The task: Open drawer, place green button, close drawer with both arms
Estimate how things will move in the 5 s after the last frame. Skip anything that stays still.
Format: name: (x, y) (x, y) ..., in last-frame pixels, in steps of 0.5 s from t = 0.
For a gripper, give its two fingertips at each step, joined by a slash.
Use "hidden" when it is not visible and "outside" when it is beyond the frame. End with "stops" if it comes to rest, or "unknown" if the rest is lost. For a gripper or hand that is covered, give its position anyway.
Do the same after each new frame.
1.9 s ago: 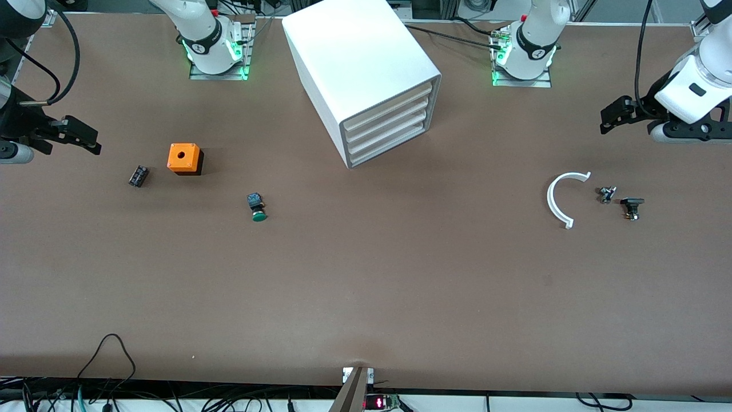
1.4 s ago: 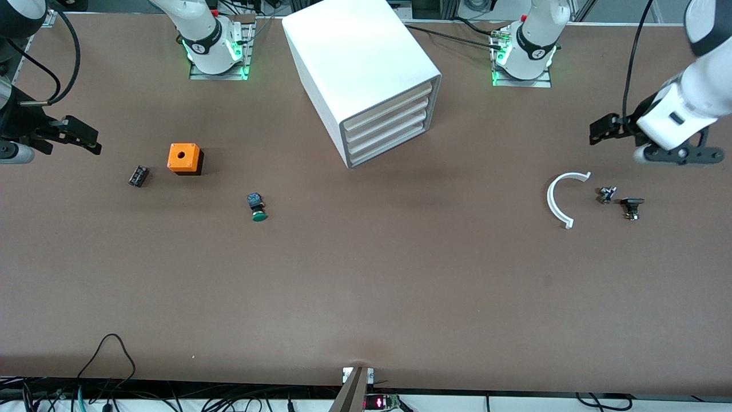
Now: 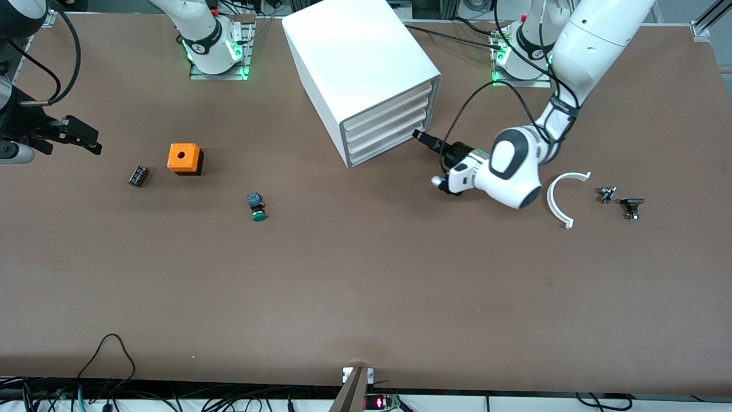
white cabinet drawer: (373, 118) (373, 118) (382, 128) (395, 144) (403, 154) stops
robot's left gripper: (414, 133)/(430, 142) (400, 122)/(416, 130) (406, 129)/(411, 132) (435, 169)/(440, 172) (452, 188)/(469, 196) (539, 189)/(567, 204) (603, 135)/(648, 142) (610, 137)/(655, 140) (618, 141)/(663, 142) stops
robot's right gripper: (53, 150)/(98, 151) (54, 151)/(99, 151) (70, 156)/(113, 155) (160, 194)/(195, 188) (206, 214)/(238, 207) (236, 224)/(266, 215) (243, 221)/(272, 211) (235, 214)/(263, 205) (242, 211)/(263, 204) (247, 209)/(260, 204) (246, 215)/(260, 210)

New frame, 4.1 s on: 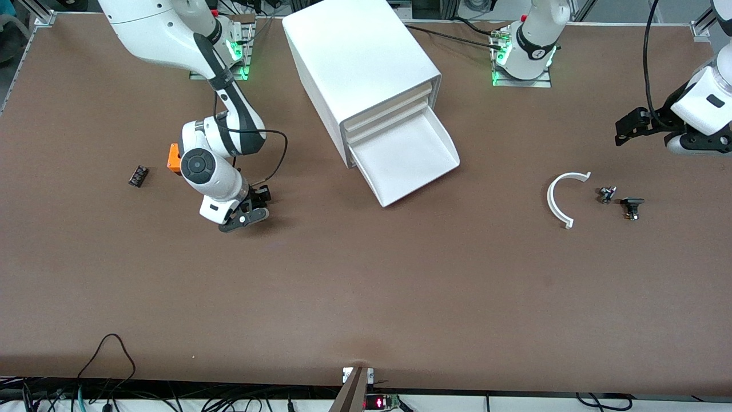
green push button: (256, 207) (256, 207) (255, 218) (309, 205) (373, 183) (397, 166) (402, 164) stops
robot's left gripper: (618, 142)/(663, 143) (617, 142)/(662, 143) (617, 142)/(662, 143) (617, 142)/(662, 143) (617, 142)/(662, 143) (617, 141)/(662, 142) (613, 144)/(657, 146) (596, 150)/(640, 153) (545, 190)/(584, 192) (483, 216)/(515, 212) (434, 204)/(461, 196)
robot's right gripper: (244, 210)/(262, 204) (247, 209)/(260, 204) (245, 219)/(259, 213) (280, 222)/(293, 210) (365, 191)/(370, 176) (398, 172)/(395, 159) (400, 171)/(395, 159) (404, 170)/(398, 158) (410, 173)/(404, 148) (386, 183)/(391, 152) (316, 203)/(346, 179)

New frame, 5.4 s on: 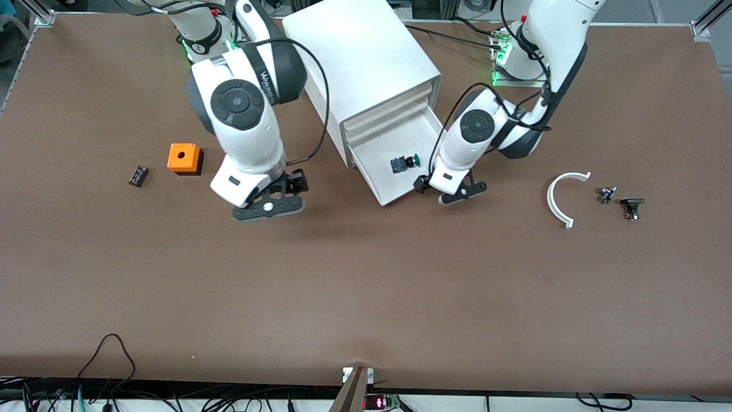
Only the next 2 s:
green push button: (405, 164) (389, 140) hidden hidden hidden
white cabinet drawer: (403, 154) (380, 125) (373, 118) stops
robot's left gripper: (422, 190)/(448, 181) (390, 145)/(416, 135) (414, 171)/(440, 159) (491, 198)/(525, 193) (595, 140)/(638, 140)
robot's right gripper: (253, 203)/(292, 197) (165, 193)/(208, 198) (105, 185)/(147, 190) (98, 175)/(139, 176) (74, 160)/(117, 160)

